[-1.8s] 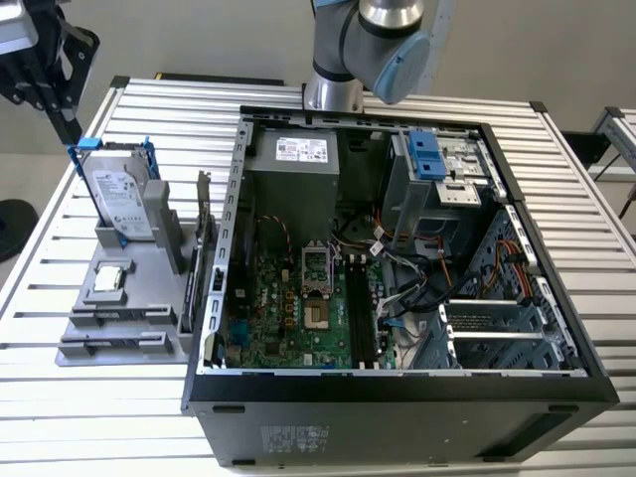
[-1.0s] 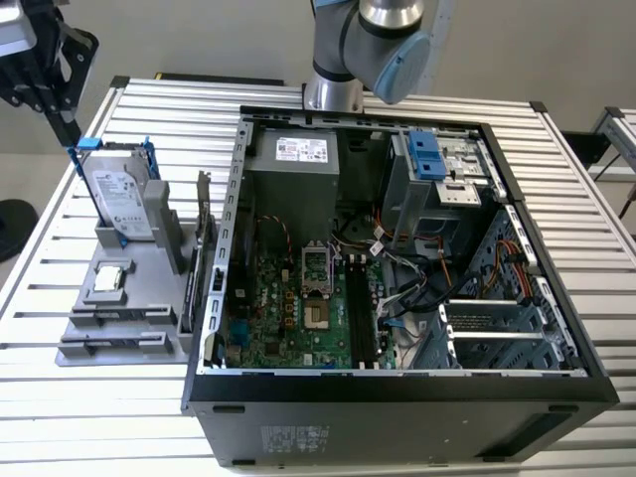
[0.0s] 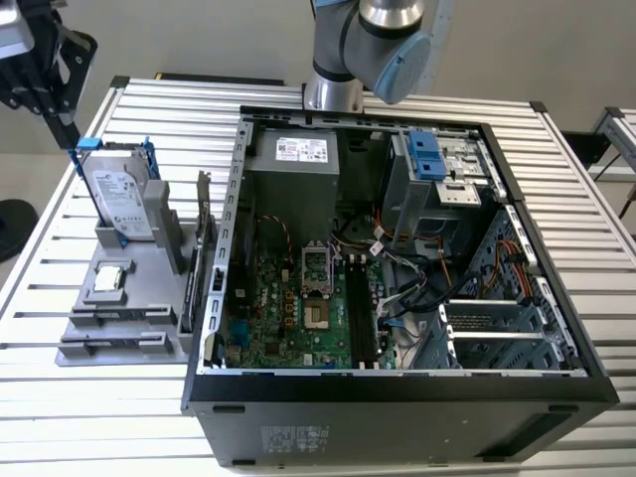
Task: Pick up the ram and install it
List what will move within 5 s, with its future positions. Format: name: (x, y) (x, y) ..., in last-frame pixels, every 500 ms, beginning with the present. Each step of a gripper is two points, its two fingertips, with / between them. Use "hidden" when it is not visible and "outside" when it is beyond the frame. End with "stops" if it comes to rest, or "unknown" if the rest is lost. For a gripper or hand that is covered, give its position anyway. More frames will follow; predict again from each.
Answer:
robot gripper: (68, 147)/(77, 144) (67, 148)/(76, 145) (66, 149)/(75, 147) (65, 150)/(74, 148) (64, 152)/(73, 149) (63, 154)/(72, 151) (62, 155)/(71, 153) (61, 157)/(70, 154) (61, 158)/(70, 156) stops

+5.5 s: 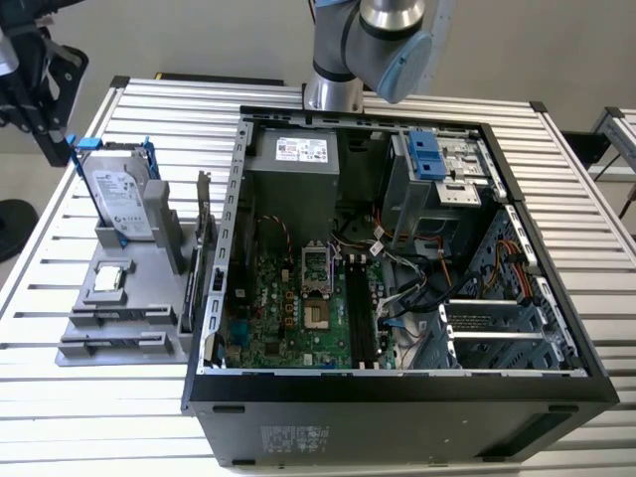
robot gripper: (58, 163)/(67, 161) (57, 165)/(66, 163) (56, 167)/(65, 166) (55, 168)/(64, 167) (54, 170)/(63, 169) (53, 172)/(62, 171) (52, 174)/(61, 174) (51, 176)/(60, 176) (50, 179)/(59, 179) (49, 182)/(58, 182) (48, 186)/(57, 186)

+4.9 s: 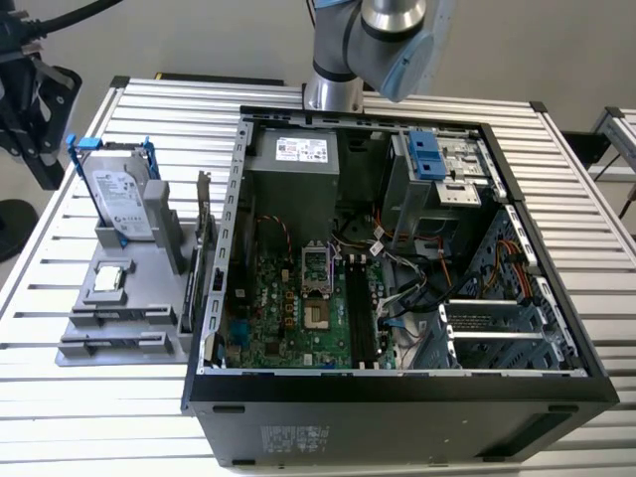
robot gripper: (48, 185)/(57, 185) (47, 188)/(56, 188) (46, 191)/(55, 192) (45, 195)/(54, 196) (44, 199)/(53, 200) (43, 203)/(52, 204) (42, 206)/(51, 207) stops

